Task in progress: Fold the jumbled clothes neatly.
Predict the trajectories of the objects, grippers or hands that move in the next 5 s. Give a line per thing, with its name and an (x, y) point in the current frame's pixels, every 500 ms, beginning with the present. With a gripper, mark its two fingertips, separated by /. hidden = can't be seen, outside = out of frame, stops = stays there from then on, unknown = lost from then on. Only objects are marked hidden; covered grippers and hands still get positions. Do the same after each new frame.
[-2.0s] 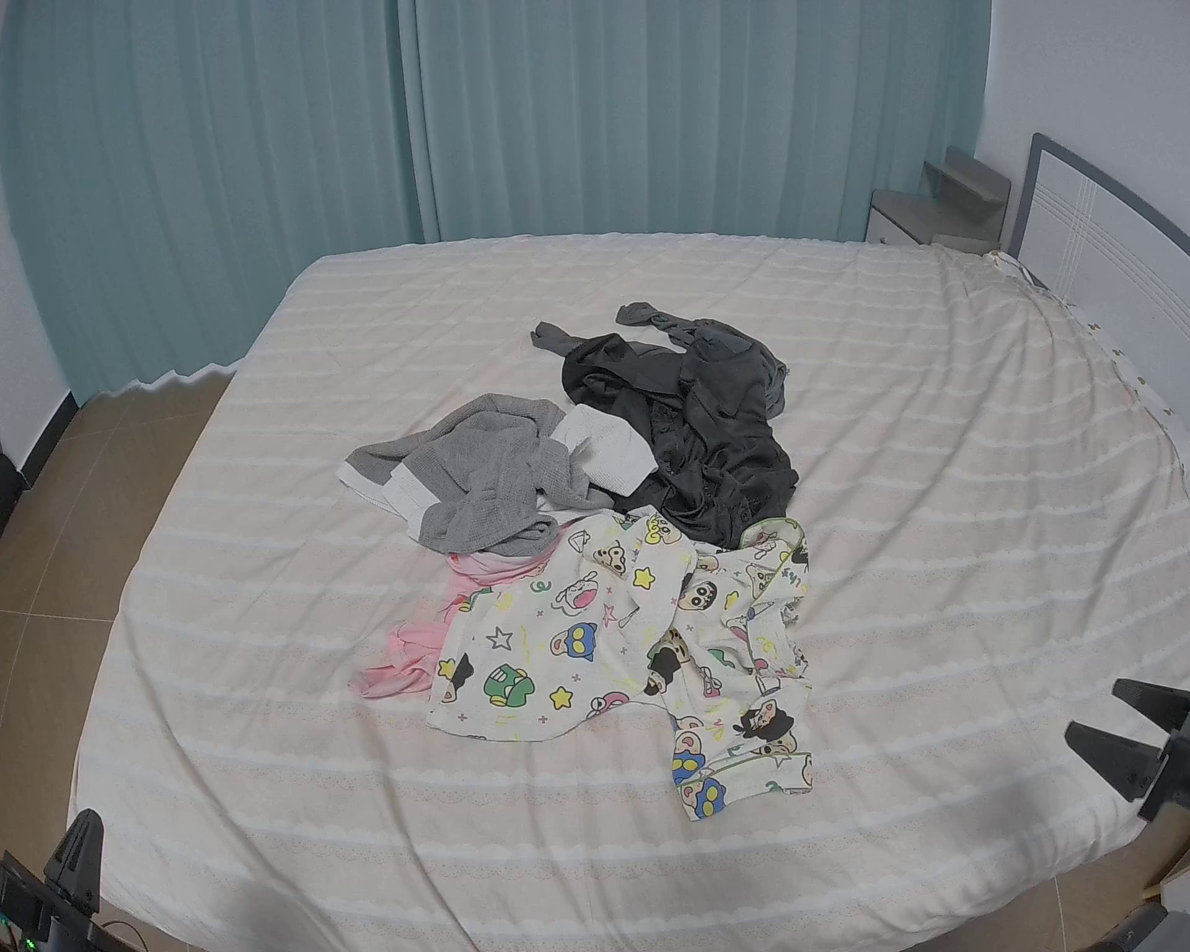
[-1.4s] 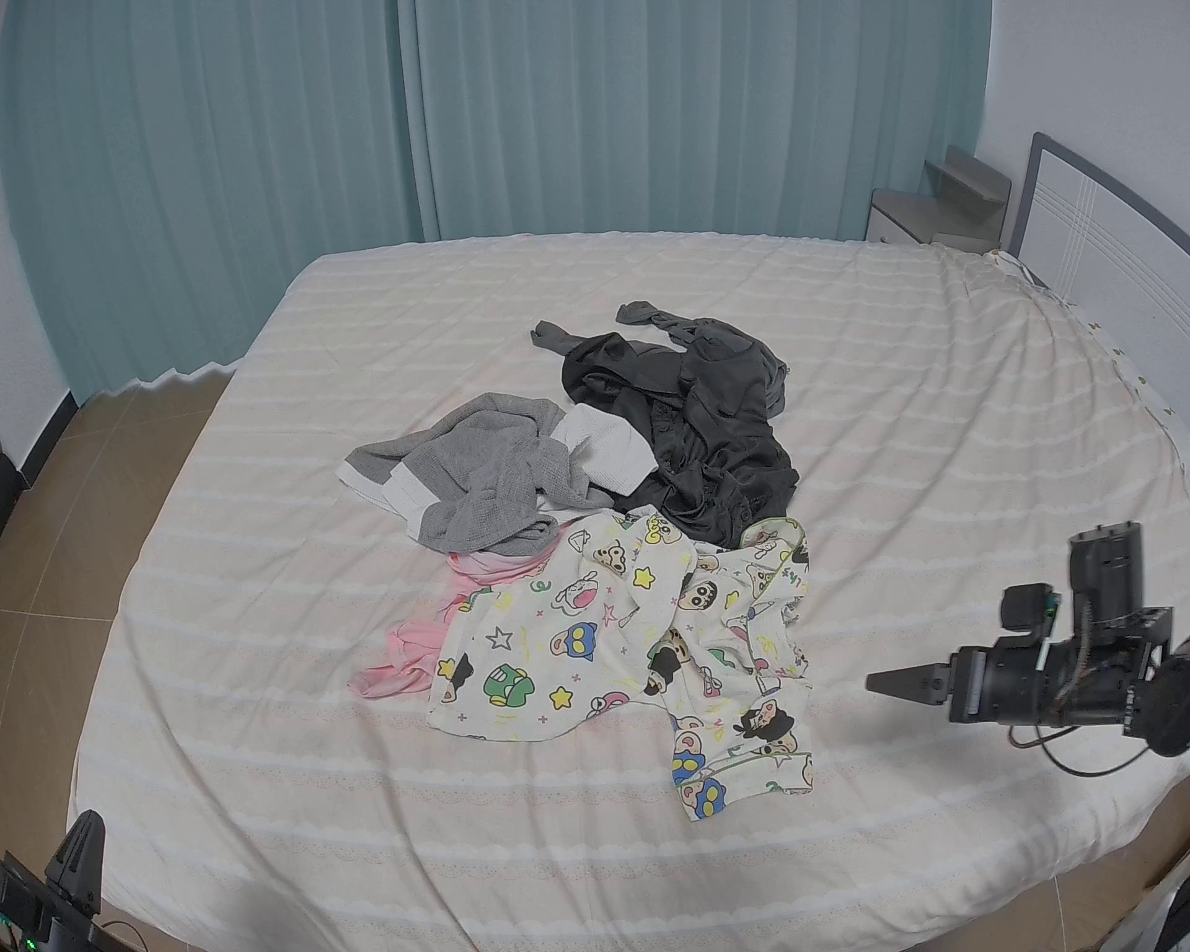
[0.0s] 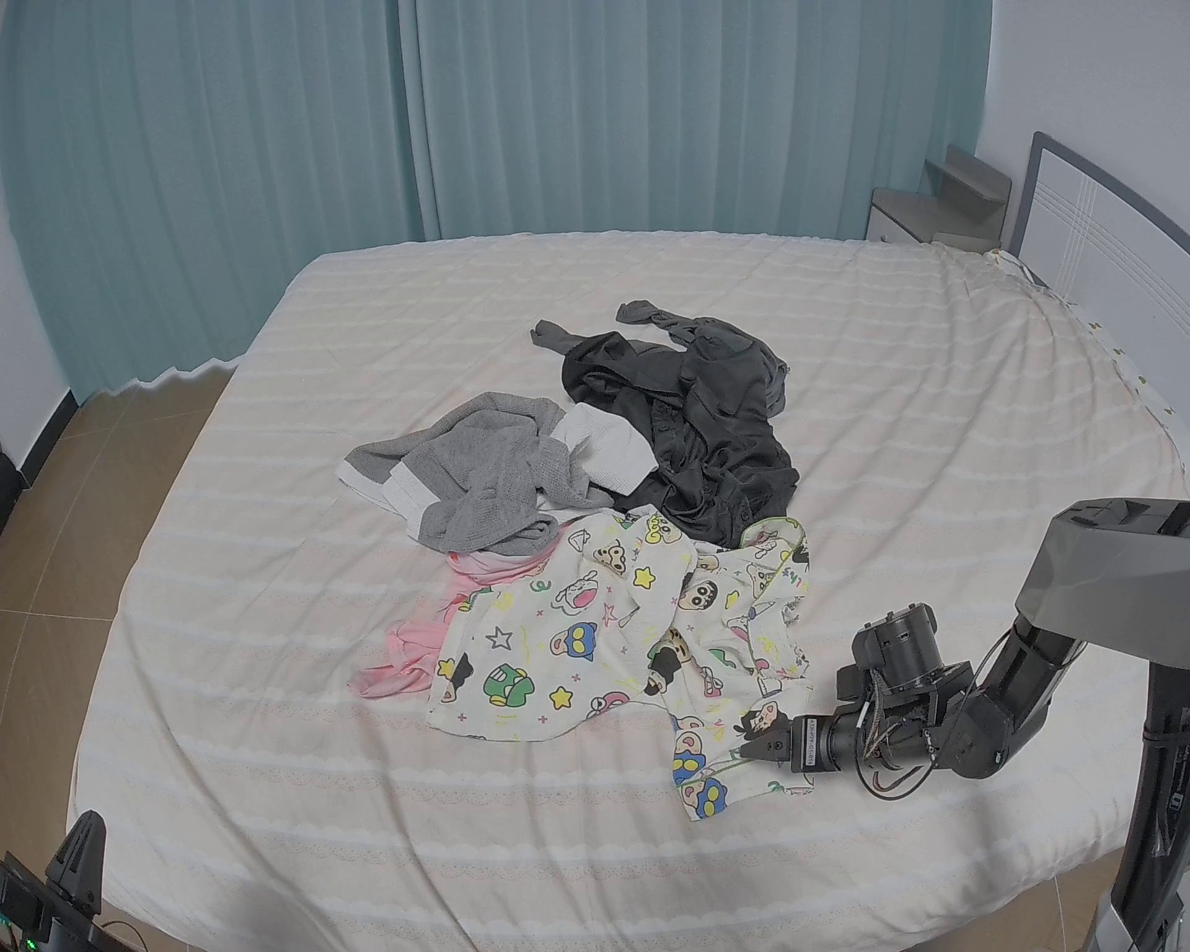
white cartoon-print pajama shirt: (636, 647) (636, 647) (636, 646) (635, 634) (648, 596) (688, 532) (755, 543) (736, 550) (743, 549) stops
robot's left gripper: (92, 820)/(95, 822) (92, 820)/(95, 822) (92, 820)/(95, 822) (95, 821)/(98, 823) (16, 747)/(19, 751) (267, 813)/(269, 818) (467, 774)/(469, 778) (579, 743)/(583, 746) (611, 721)/(615, 723) (581, 748)/(666, 793) (566, 704)/(671, 742)
robot's right gripper: (742, 742)/(813, 742) (721, 755)/(779, 751) (743, 755)/(746, 754) (777, 667)/(780, 667) (806, 540)/(808, 541) (826, 349)/(828, 351) (801, 247)/(801, 251) (778, 226)/(779, 230) (791, 233)/(792, 237) (801, 235)/(802, 239) (799, 226)/(799, 231)

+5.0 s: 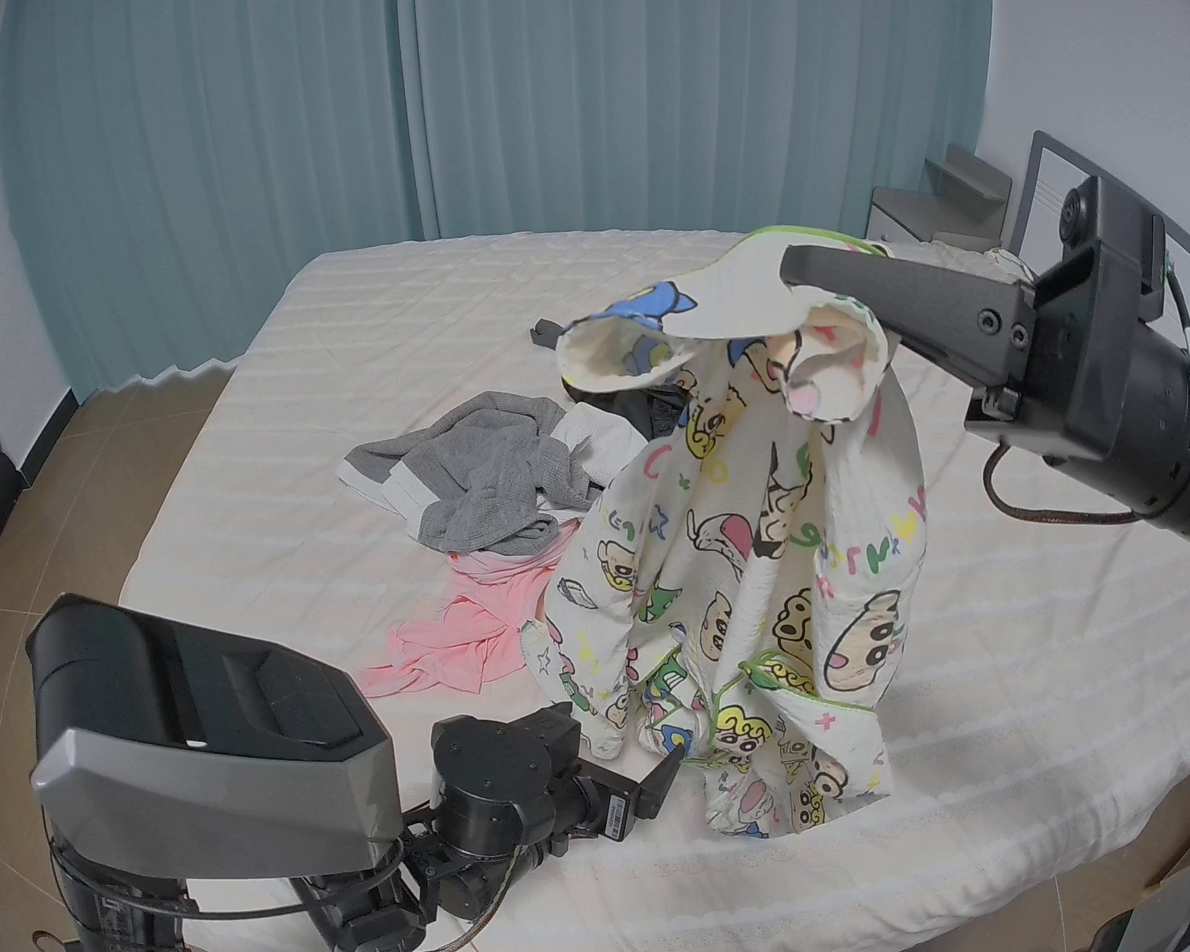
white cartoon-print pajama shirt: (747, 543) (753, 543) (751, 541) (777, 560) (775, 580) (729, 550) (704, 487) (688, 485) (673, 483) (666, 513) (662, 508)
robot's left gripper: (566, 704)/(671, 742) (538, 686)/(642, 721) (520, 659)/(621, 683) (539, 661)/(543, 662) (461, 558)/(466, 558) (385, 418)/(390, 418) (284, 306)/(290, 304) (235, 358)/(240, 356) (191, 397)/(195, 396) (191, 405)/(195, 404) (196, 409)/(201, 409)
robot's right gripper: (799, 226)/(799, 231) (807, 223)/(808, 228) (812, 221)/(812, 226) (866, 256)/(866, 260) (955, 321)/(956, 324) (1021, 303)/(1021, 306) (1072, 198)/(1071, 202) (1078, 207)/(1076, 211) (1086, 223)/(1084, 228) (1085, 228)/(1083, 233) (1075, 236)/(1074, 240)

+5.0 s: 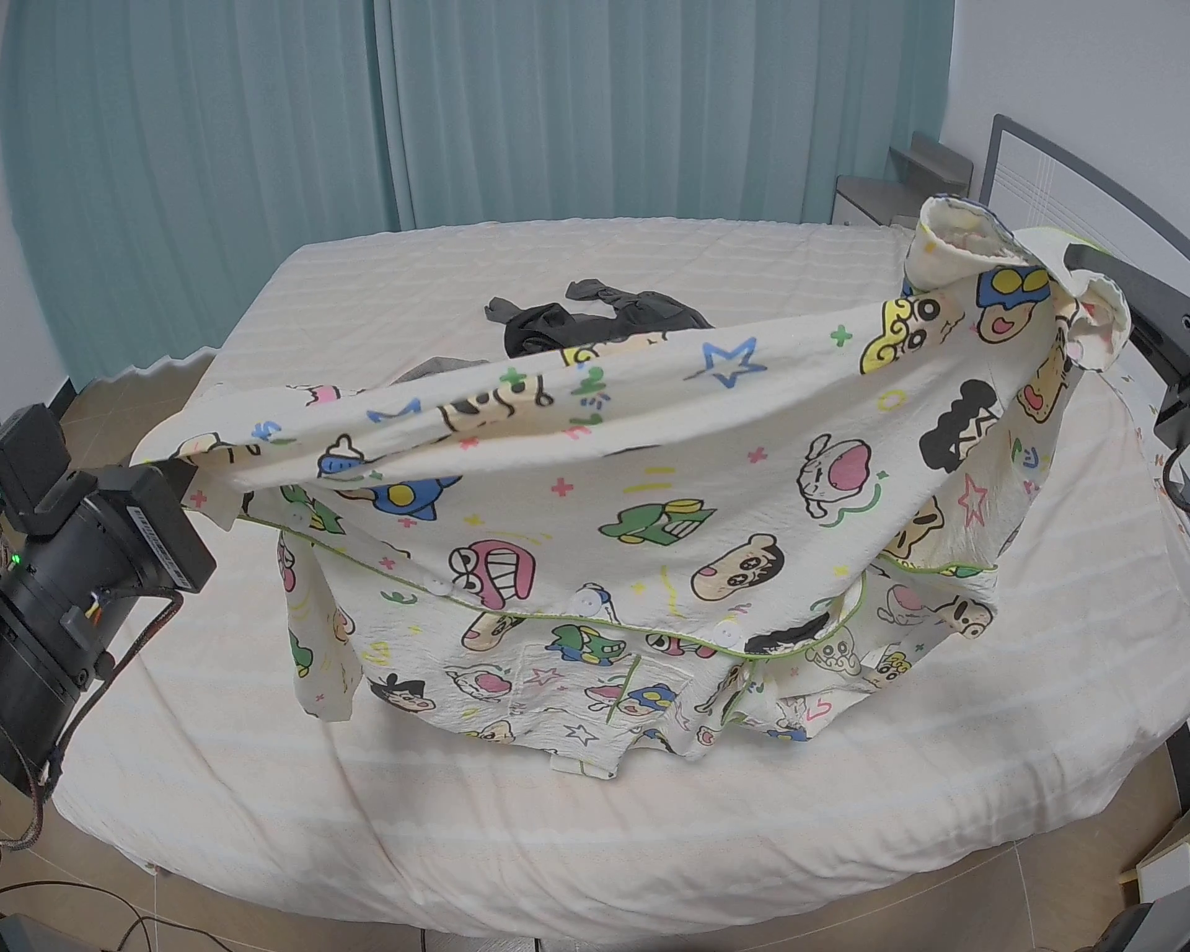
white cartoon-print pajama shirt: (662, 508) (662, 515) (670, 510) (679, 489) (679, 487) (683, 471) (698, 474) (718, 590) (702, 643) (701, 656) (685, 694)
robot's left gripper: (196, 409)/(201, 409) (203, 418)/(208, 418) (204, 421)/(209, 420) (198, 415)/(203, 414) (199, 423)/(204, 423) (180, 413)/(184, 412) (145, 409)/(149, 409) (212, 607)/(217, 608) (289, 661)/(295, 662) (346, 594)/(352, 595) (438, 578)/(443, 578)
robot's right gripper: (1075, 236)/(1074, 240) (1071, 233)/(1070, 238) (1078, 211)/(1076, 216) (1095, 178)/(1094, 183) (1096, 184)/(1094, 189) (1115, 181)/(1113, 186) (1165, 162)/(1163, 166) (1098, 290)/(1097, 293) (1031, 398)/(1032, 401) (1003, 371)/(1004, 373) (931, 409)/(933, 411)

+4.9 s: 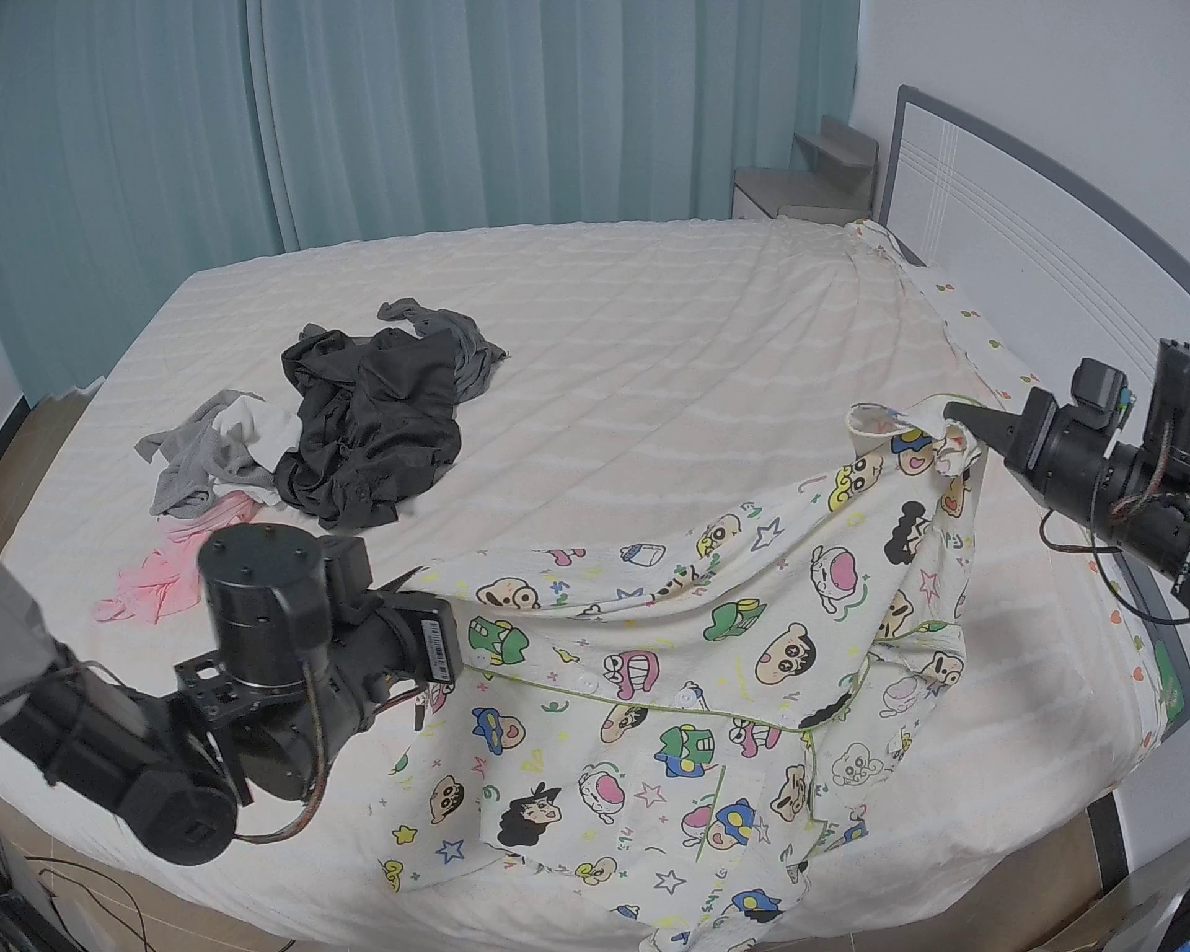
white cartoon-print pajama shirt: (688, 692) (668, 711) (657, 719) stops
robot's left gripper: (427, 572)/(432, 573) (468, 573)/(473, 573) (457, 564)/(461, 563) (392, 576)/(467, 554) (347, 545)/(421, 516) (335, 594)/(412, 570) (348, 747)/(418, 711) (357, 771)/(429, 741) (368, 744)/(441, 722) (387, 744)/(442, 734) (467, 744)/(471, 744)
robot's right gripper: (941, 405)/(943, 407) (879, 446)/(881, 448) (845, 457)/(847, 459) (812, 442)/(849, 496) (849, 458)/(881, 519) (924, 473)/(956, 544) (988, 520)/(1011, 589) (1014, 526)/(1034, 588) stops

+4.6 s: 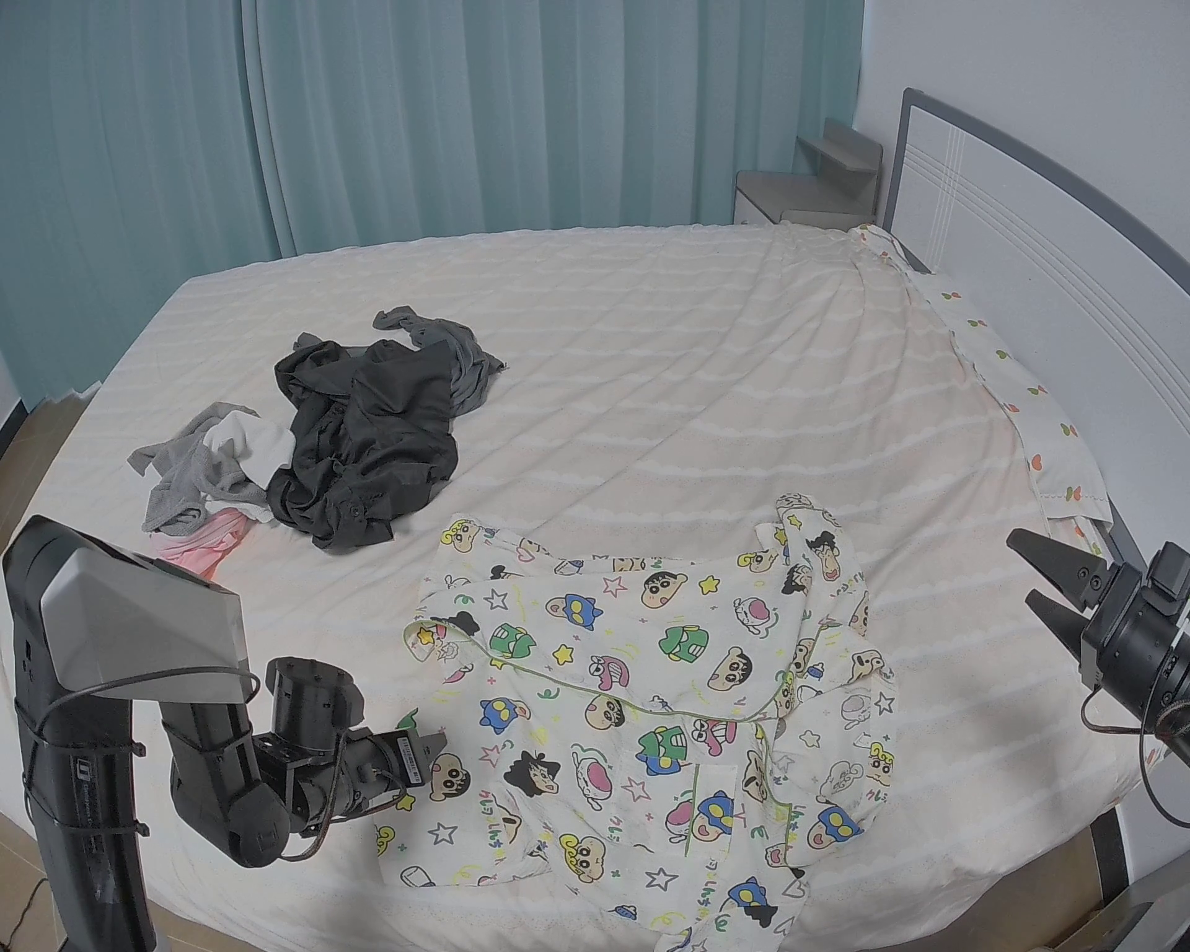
robot's left gripper: (399, 743)/(434, 737) (476, 741)/(479, 741) (510, 763)/(565, 766) (444, 692)/(537, 677) (396, 664)/(489, 653) (364, 693)/(445, 671) (373, 743)/(422, 683) (369, 748)/(400, 672) (374, 745)/(411, 671) (402, 712)/(404, 709) (385, 683)/(388, 680)

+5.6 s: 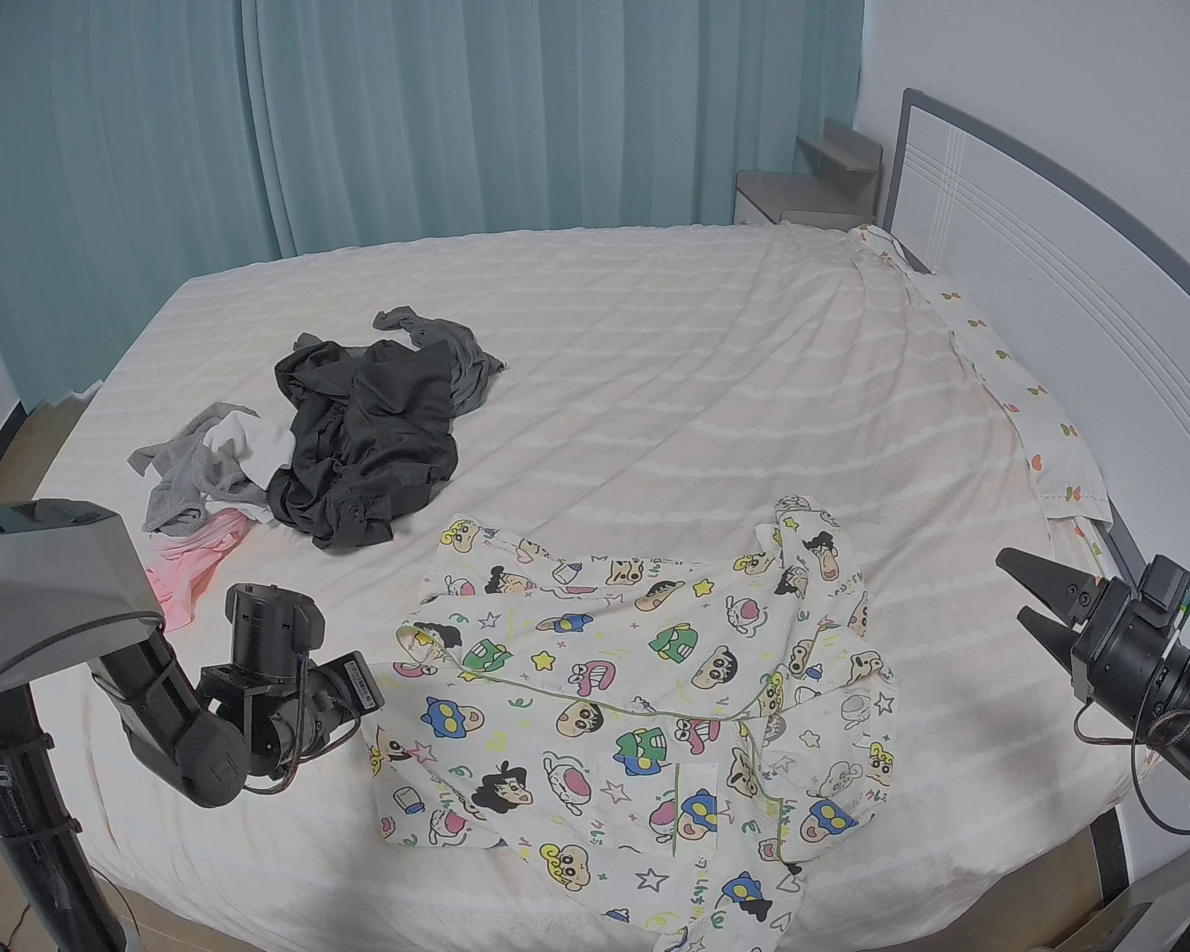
white cartoon-print pajama shirt: (640, 714) (640, 714) (640, 714) (640, 714) (643, 712) (645, 710) (671, 704) (699, 699) stops
robot's left gripper: (347, 679)/(351, 678) (306, 716)/(373, 674) (339, 792)/(378, 732) (329, 822)/(359, 758) (329, 828)/(360, 763) (329, 829)/(360, 765) (329, 830)/(361, 766) (330, 830)/(362, 767) (328, 805)/(359, 738) (383, 691)/(417, 603) (448, 721)/(497, 643)
robot's right gripper: (1008, 546)/(1025, 603) (957, 626)/(996, 663) (889, 711)/(941, 727) (848, 707)/(898, 729) (858, 718)/(867, 722) (903, 681)/(905, 682) (955, 643)/(957, 644) (990, 617)/(992, 619) (986, 610)/(1024, 632) (1008, 557)/(1040, 613) (1037, 514)/(1058, 585)

